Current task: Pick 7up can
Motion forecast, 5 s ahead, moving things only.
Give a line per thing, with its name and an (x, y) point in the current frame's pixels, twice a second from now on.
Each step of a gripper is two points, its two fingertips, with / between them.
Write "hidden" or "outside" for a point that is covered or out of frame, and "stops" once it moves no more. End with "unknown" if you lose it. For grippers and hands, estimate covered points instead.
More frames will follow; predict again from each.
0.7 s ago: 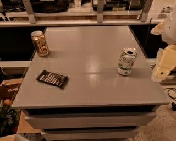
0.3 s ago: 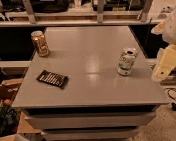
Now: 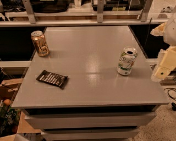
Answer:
white and green 7up can: (127, 61) (127, 61) (127, 61) (127, 61) (127, 61) (127, 61) (127, 61) (127, 61) (126, 61) (125, 61) (127, 57)
robot gripper: (151, 33)/(155, 80) (149, 36)/(152, 80) (149, 38)/(152, 80) (148, 40)/(152, 80) (144, 42)/(149, 80) (139, 43)/(145, 80) (132, 45)/(141, 81) (125, 48)/(133, 78) (123, 51)/(127, 73) (123, 52)/(123, 68) (124, 48)/(125, 65)

